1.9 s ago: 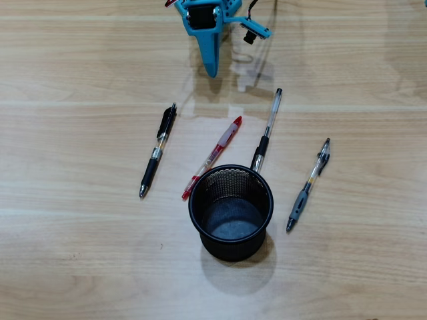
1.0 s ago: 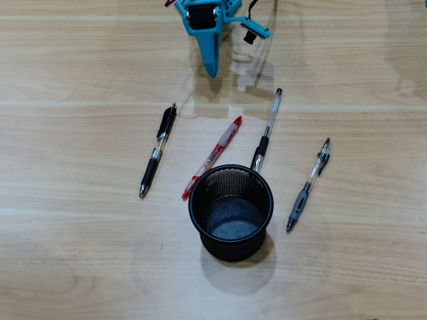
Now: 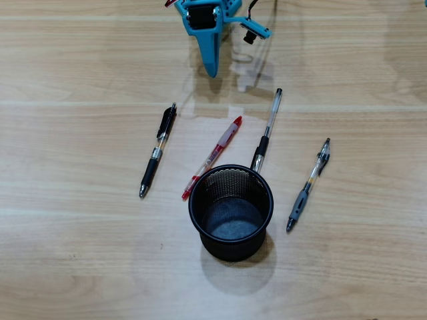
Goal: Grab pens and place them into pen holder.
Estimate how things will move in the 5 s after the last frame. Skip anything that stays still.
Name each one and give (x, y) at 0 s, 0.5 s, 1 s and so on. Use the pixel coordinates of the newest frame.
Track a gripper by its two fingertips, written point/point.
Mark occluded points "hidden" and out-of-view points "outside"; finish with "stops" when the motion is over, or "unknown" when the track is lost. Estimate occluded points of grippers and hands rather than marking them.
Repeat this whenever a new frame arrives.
black click pen: (158, 150) (158, 150) (158, 150) (158, 150) (158, 150) (158, 150) (158, 150) (161, 150) (150, 140) (157, 123) (209, 76)
blue robot gripper: (212, 77)/(214, 75) (199, 45)/(202, 45) (192, 57)/(197, 57) (186, 68)/(192, 69) (173, 93)/(186, 95) (158, 121)/(179, 123) (144, 144)/(171, 147) (156, 149)/(168, 151) (146, 143)/(156, 146) (152, 126)/(166, 127) (200, 90)/(218, 90)

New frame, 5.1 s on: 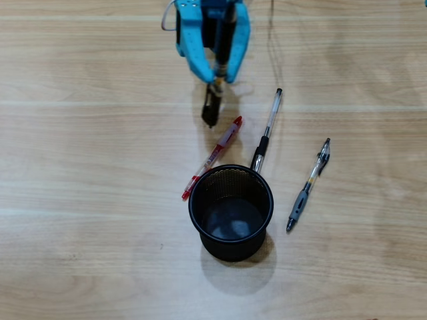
black click pen: (221, 65) (250, 148) (241, 200) (240, 220) stops
clear capped pen with black grip: (266, 135) (266, 135) (266, 135) (266, 135) (266, 135) (266, 135) (266, 135) (266, 135) (266, 135) (265, 135) (270, 124)
blue robot gripper: (211, 82)/(230, 82) (240, 158)/(258, 157) (231, 178)/(255, 174) (234, 169)/(253, 167) (250, 141)/(263, 140) (270, 114)/(280, 112) (269, 110)/(285, 108) (259, 130)/(281, 126) (252, 141)/(274, 135) (258, 141)/(270, 138) (265, 132)/(276, 130)

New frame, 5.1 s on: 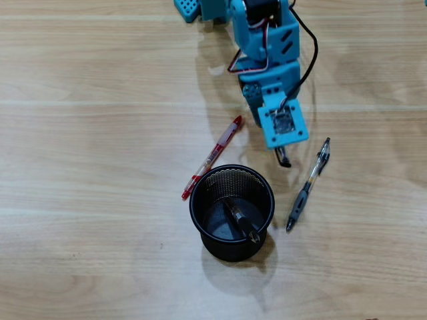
clear capped pen with black grip: (271, 121) (274, 130) (264, 150) (251, 174) (239, 188) (234, 221) (228, 224) stops
blue robot gripper: (267, 130)/(278, 127) (266, 136)/(279, 133) (256, 155)/(270, 153) (243, 179)/(259, 177) (230, 193)/(248, 191) (216, 195)/(241, 193) (240, 157)/(251, 158) (280, 135)/(288, 134) (292, 140)/(305, 138) (298, 154)/(316, 151) (303, 167)/(328, 163)

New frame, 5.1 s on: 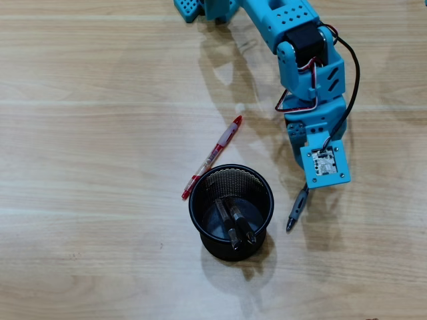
gray grip pen: (308, 185) (316, 185) (325, 184) (326, 181) (324, 185) (305, 168) (259, 117) (229, 140) (229, 179) (223, 194) (211, 216)
blue robot gripper: (304, 169)/(330, 165) (311, 173)/(330, 170) (318, 176)/(330, 174) (320, 175)/(330, 173) (317, 184)/(329, 180) (294, 173)/(309, 170) (244, 128)/(261, 129) (218, 151)/(237, 151) (220, 187)/(238, 186) (218, 189)/(236, 187) (213, 181)/(234, 179)

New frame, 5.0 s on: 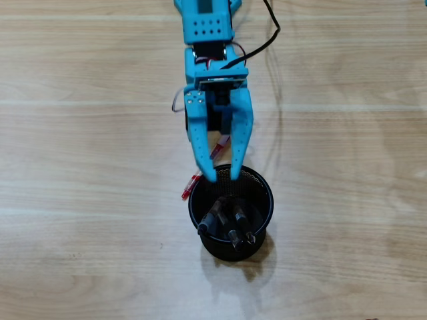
red pen: (212, 158) (212, 158) (212, 158) (212, 158) (212, 158) (212, 158) (212, 158) (215, 158) (220, 158) (223, 144) (231, 109)
blue robot gripper: (213, 181)/(234, 179) (220, 154)/(236, 154) (228, 128)/(238, 128) (222, 129)/(233, 131) (207, 149)/(225, 151) (202, 150)/(220, 153) (205, 148)/(227, 151) (212, 147)/(230, 150) (217, 148)/(228, 151) (219, 139)/(230, 141) (224, 118)/(238, 118)

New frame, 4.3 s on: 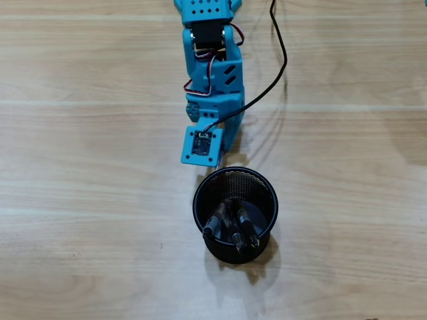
red pen: (220, 158) (228, 123) (236, 88) (246, 77) (262, 155) (264, 197) (258, 214) (256, 219) stops
blue robot gripper: (217, 148)/(227, 151) (222, 126)/(235, 128) (227, 105)/(243, 104) (234, 103)/(252, 101) (249, 172)/(265, 170) (251, 206)/(269, 203) (245, 207)/(267, 204) (236, 178)/(252, 176) (216, 105)/(222, 106) (205, 70)/(208, 69) (206, 78)/(209, 77)

